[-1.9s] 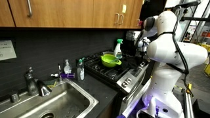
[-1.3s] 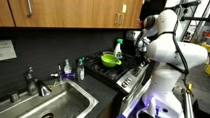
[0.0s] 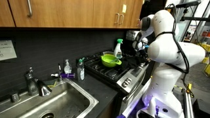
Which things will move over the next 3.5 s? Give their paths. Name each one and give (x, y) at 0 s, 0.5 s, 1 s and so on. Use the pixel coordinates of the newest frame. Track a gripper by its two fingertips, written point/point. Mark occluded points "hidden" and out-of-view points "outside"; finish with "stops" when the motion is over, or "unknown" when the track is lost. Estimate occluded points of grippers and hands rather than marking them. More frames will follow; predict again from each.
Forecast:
black robot gripper: (142, 62)/(147, 60) (143, 62)/(148, 61) (143, 63)/(148, 63) (144, 64)/(149, 64) (149, 63)/(154, 63) (154, 62)/(159, 62) (156, 59)/(161, 59) (155, 57)/(161, 57)

